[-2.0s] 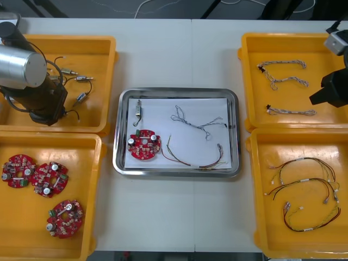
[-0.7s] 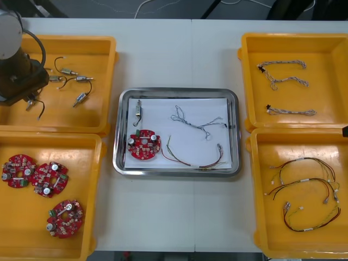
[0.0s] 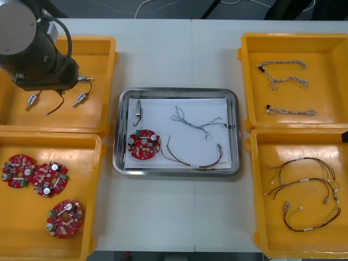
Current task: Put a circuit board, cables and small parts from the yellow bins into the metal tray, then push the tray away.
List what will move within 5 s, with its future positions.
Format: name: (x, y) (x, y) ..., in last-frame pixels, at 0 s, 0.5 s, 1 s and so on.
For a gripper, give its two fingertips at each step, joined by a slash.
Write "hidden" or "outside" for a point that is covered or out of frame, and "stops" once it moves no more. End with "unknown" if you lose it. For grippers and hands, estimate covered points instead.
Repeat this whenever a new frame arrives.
small blue solenoid with black wire: (57, 91) (85, 95) (115, 100) (137, 106) (145, 110) (149, 110) (148, 111) (148, 112) (149, 113) stops
robot's left gripper: (66, 88)/(60, 88) (95, 94)/(89, 94) (133, 99)/(127, 98) (142, 110)/(136, 109) (155, 110)/(150, 109) (154, 110)/(149, 110) (152, 109)/(147, 109) (152, 111)/(147, 111) (158, 112)/(142, 111) (160, 108)/(143, 106) (139, 86)/(120, 87)
robot's right gripper: (343, 140)/outside (342, 140)/outside (341, 140)/outside (340, 141)/outside (340, 141)/outside (340, 142)/outside (340, 142)/outside (340, 142)/outside (340, 142)/outside (334, 139)/outside (303, 147)/(322, 142)

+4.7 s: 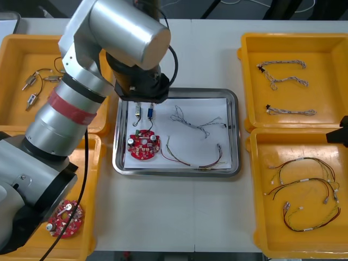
small blue solenoid with black wire: (151, 114) (151, 114) (151, 114) (151, 114) (151, 114) (150, 114) (149, 115) (148, 111) (148, 100) (151, 86) (158, 68)
metal tray lined with white paper: (177, 132) (177, 132) (177, 132) (177, 132) (177, 132) (176, 132) (175, 133) (176, 127) (177, 114) (179, 99) (183, 81)
round red circuit board: (144, 145) (144, 145) (144, 145) (144, 145) (144, 145) (143, 146) (143, 147) (143, 142) (144, 129) (146, 113) (151, 93)
small silver solenoid with black wire: (138, 112) (138, 112) (138, 112) (138, 112) (138, 112) (137, 113) (136, 114) (136, 110) (136, 98) (139, 84) (146, 65)
grey twisted cable: (197, 123) (197, 123) (197, 123) (197, 123) (197, 123) (196, 123) (195, 123) (195, 118) (195, 106) (196, 92) (200, 76)
red, black and yellow cable: (192, 157) (192, 157) (192, 157) (192, 157) (192, 157) hidden hidden hidden hidden (192, 129) hidden
robot's left gripper: (157, 102)/(138, 101) (125, 82)/(106, 83) (87, 76)/(67, 78) (33, 101)/(13, 102) (25, 120)/(5, 121) stops
robot's right gripper: (328, 140)/outside (293, 151)/(309, 142) (258, 164)/(266, 146) (230, 176)/(231, 154) (199, 182)/(198, 162) (184, 188)/(183, 169) (181, 186)/(181, 171) (179, 176)/(179, 170) (182, 156)/(182, 151) (181, 138)/(181, 134) (184, 119)/(185, 115)

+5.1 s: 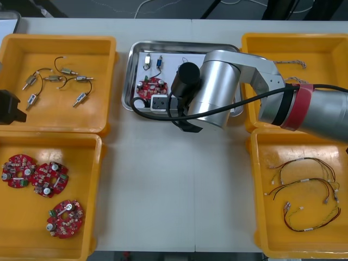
small blue solenoid with black wire: (159, 64) (154, 58) (153, 52) (154, 46) stops
metal tray lined with white paper: (183, 78) (181, 69) (180, 62) (179, 57) stops
round red circuit board: (152, 89) (150, 83) (150, 77) (150, 71) stops
small silver solenoid with black wire: (147, 61) (142, 56) (141, 51) (142, 44) stops
grey twisted cable: (201, 73) (197, 63) (196, 56) (196, 51) (196, 51) hidden (196, 51) stops
red, black and yellow cable: hidden (194, 86) (194, 83) (194, 77) stops
robot's right gripper: (185, 116)/(185, 111) (185, 106)/(185, 102) (186, 96)/(186, 92) (184, 90)/(184, 86) (186, 99)/(186, 83) (190, 103)/(189, 85) (210, 111)/(216, 93) (258, 126)/(274, 114) (308, 141)/(329, 138) (334, 156)/outside (330, 153)/outside

